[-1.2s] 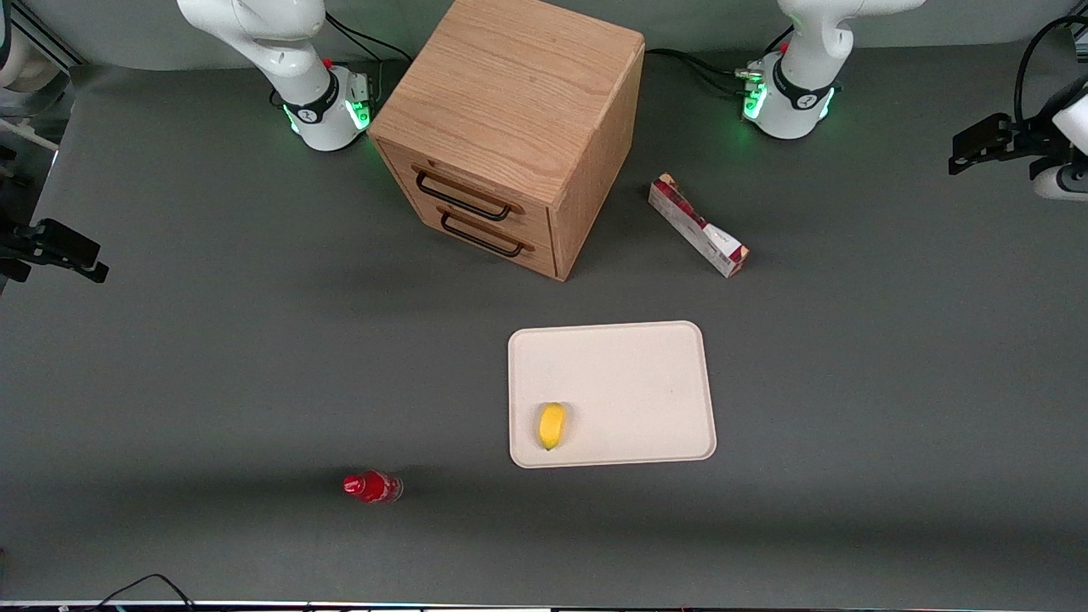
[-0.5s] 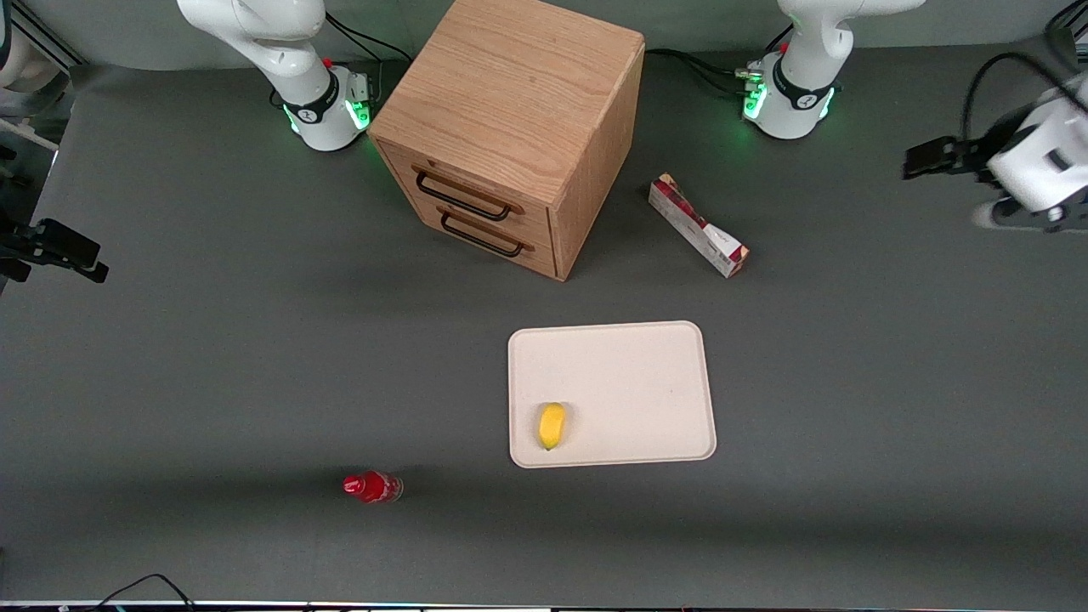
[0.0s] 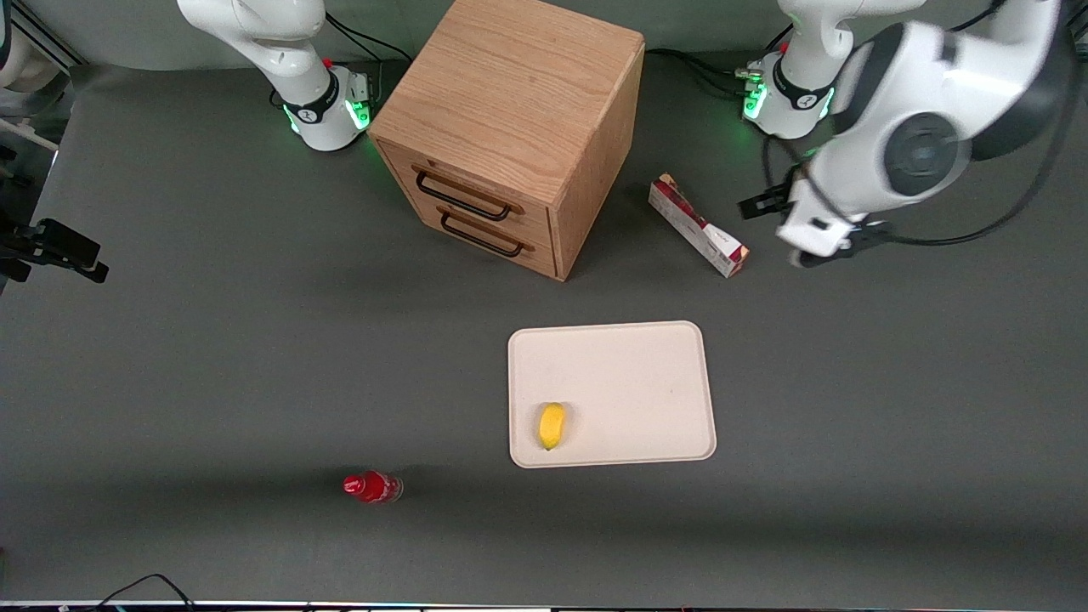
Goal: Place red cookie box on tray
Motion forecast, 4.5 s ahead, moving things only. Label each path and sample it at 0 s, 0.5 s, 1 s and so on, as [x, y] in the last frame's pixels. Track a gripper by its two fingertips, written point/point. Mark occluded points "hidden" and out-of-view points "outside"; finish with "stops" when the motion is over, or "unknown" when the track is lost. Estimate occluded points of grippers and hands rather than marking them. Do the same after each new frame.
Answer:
red cookie box: [699, 224] [699, 224] [699, 224] [713, 233] [754, 258] [736, 299] [702, 343] [684, 372] stops
right gripper: [743, 216]/[745, 202] [723, 225]/[730, 212] [703, 234]/[716, 222] [705, 249]/[722, 237] [746, 274]/[764, 262] [722, 316]/[744, 308] [683, 358]/[709, 353] [667, 385]/[694, 381] [708, 353]/[730, 344] [828, 253]/[836, 236]

